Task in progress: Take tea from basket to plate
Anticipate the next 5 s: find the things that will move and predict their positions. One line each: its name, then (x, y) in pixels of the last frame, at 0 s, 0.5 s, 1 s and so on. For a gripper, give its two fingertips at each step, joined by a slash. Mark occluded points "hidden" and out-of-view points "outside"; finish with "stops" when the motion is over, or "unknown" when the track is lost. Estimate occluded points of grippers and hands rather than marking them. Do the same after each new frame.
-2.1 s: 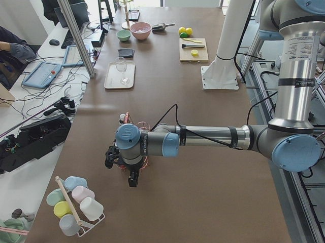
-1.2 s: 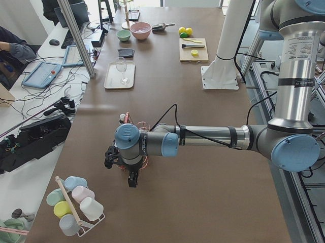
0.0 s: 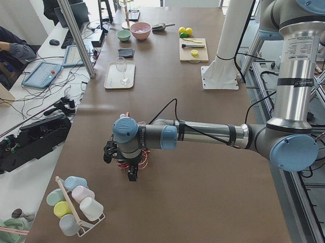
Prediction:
robot's left gripper: (135, 177)/(138, 159) (135, 175)/(138, 156) (135, 165)/(141, 148) (130, 154)/(142, 140) (120, 145)/(138, 138) (113, 135)/(133, 131) (114, 123)/(132, 122) (116, 123)/(133, 124) (119, 124)/(133, 125) (123, 126)/(128, 126) (122, 120)/(127, 121)

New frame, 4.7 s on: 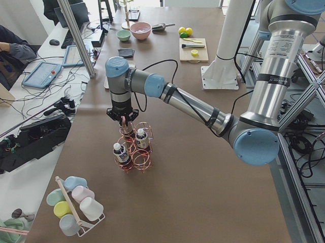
copper wire basket: (134, 146) (134, 137) (136, 126) (141, 110) (148, 95) (157, 82) (163, 74) (168, 71) stops
tea bottle with white cap: (127, 130) (127, 121) (128, 111) (133, 97) (139, 83) (146, 71) (152, 65) (158, 62) stops
tea bottle with white cap: (122, 155) (123, 146) (125, 135) (132, 119) (140, 104) (150, 92) (158, 83) (163, 78) stops
tea bottle with white cap: (143, 141) (142, 132) (142, 123) (147, 107) (153, 92) (161, 79) (167, 71) (172, 68) stops
robot's left gripper: (122, 125)/(127, 125) (123, 117)/(127, 117) (124, 102)/(128, 102) (131, 86)/(135, 87) (138, 73)/(142, 73) (148, 62)/(151, 62) (158, 54)/(161, 54) (164, 51)/(167, 51) (167, 50)/(170, 49) stops
robot's right gripper: (162, 2)/outside (162, 3)/outside (162, 2)/outside (162, 3)/outside (159, 3)/outside (155, 5)/(153, 3) (151, 14)/(146, 12) (153, 26)/(147, 24) (154, 30)/(146, 28) (157, 38)/(148, 36) (161, 45)/(152, 43)

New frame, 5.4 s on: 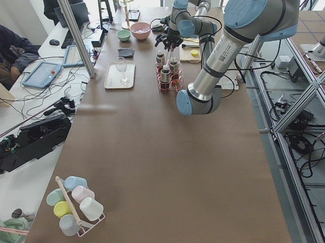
tea bottle with white cap: (160, 62) (160, 62) (161, 62) (161, 60) (161, 59) (160, 57) (155, 51) (149, 45) (143, 41) (133, 42) (125, 43)
robot's left gripper: (169, 52)/(172, 52) (169, 53)/(172, 53) (169, 53)/(172, 53) (169, 53)/(172, 53) (169, 54)/(172, 54) (169, 54)/(172, 54) (169, 56)/(172, 56) (170, 56)/(172, 56) (170, 56)/(172, 56) (169, 57)/(177, 56) (166, 55)/(178, 53)
robot's right gripper: (164, 49)/(156, 47) (166, 53)/(157, 49) (165, 54)/(155, 49) (163, 54)/(156, 50) (160, 54)/(156, 52) (159, 48)/(156, 46) (156, 36)/(152, 35) (149, 28)/(146, 27) (140, 27)/(138, 25) (131, 27)/(128, 26) (120, 30)/(118, 28)

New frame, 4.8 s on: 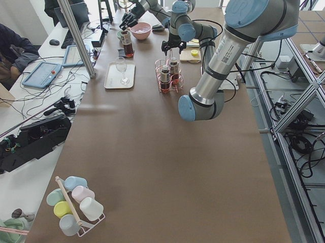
copper wire basket: (169, 72) (169, 72) (169, 72) (169, 72) (169, 72) (168, 72) (168, 72) (163, 76) (154, 81) (146, 87) (140, 105)
tea bottle with white cap: (126, 43) (123, 44) (121, 45) (120, 49) (119, 53) (120, 55) (120, 57) (120, 58) (120, 58) (120, 58) hidden
tea bottle with white cap: (165, 79) (165, 79) (165, 79) (165, 79) (165, 79) (165, 79) (165, 79) (159, 83) (149, 89) (139, 95) (132, 116)
tea bottle with white cap: (174, 70) (174, 70) (174, 70) (174, 70) (174, 70) (173, 70) (173, 70) (168, 73) (160, 79) (151, 84) (146, 103)
robot's left gripper: (166, 56)/(179, 54) (165, 52)/(178, 50) (165, 51)/(178, 49) (163, 50)/(176, 48) (159, 50)/(172, 49) (161, 50)/(173, 48) (164, 49)/(172, 48) (165, 49)/(168, 49) (156, 48)/(159, 48) (141, 61)/(145, 60) (131, 80)/(135, 80)
robot's right gripper: (123, 29)/(121, 27) (118, 31)/(115, 29) (117, 32)/(115, 30) (115, 34)/(113, 32) (115, 41)/(114, 39) (117, 45)/(115, 42) (117, 46)/(115, 43) (116, 46)/(115, 44) (119, 47)/(115, 40) (118, 45)/(114, 39) (117, 42)/(113, 36)

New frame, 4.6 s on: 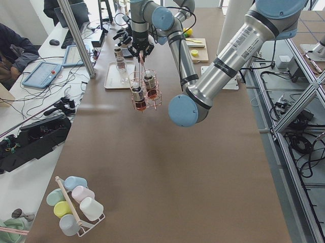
copper wire basket: (145, 88) (139, 108) (134, 127) (130, 138) (127, 147) (127, 148) stops
tea bottle with white cap: (138, 96) (131, 118) (124, 139) (119, 149) (116, 157) (115, 158) stops
tea bottle with white cap: (150, 85) (145, 105) (140, 124) (137, 135) (134, 143) (133, 144) stops
robot's left gripper: (139, 63)/(143, 63) (130, 83)/(134, 82) (123, 102)/(128, 102) (121, 116)/(125, 116) (116, 124)/(121, 124) (115, 128)/(119, 128) (117, 127)/(121, 127) (118, 128)/(123, 128) (118, 127)/(123, 127) (118, 127)/(123, 127) (115, 128)/(130, 128)
robot's right gripper: (118, 45)/(114, 39) (117, 42)/(113, 36) (116, 35)/(113, 28) (121, 29)/(119, 21) (132, 10)/(131, 2) outside (156, 2)/outside (156, 5)/(155, 2) (156, 5)/(155, 1) (158, 5)/(158, 1) (161, 5)/(160, 2)

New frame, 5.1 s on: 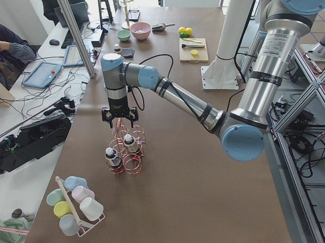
robot's left gripper: (114, 128)/(131, 128) (111, 134)/(131, 133) (118, 153)/(139, 148) (128, 164)/(144, 151) (141, 180)/(149, 161) (142, 185)/(144, 165) (139, 178)/(140, 159) (138, 181)/(141, 162) (136, 183)/(139, 164) (133, 180)/(137, 162) (130, 170)/(133, 153)

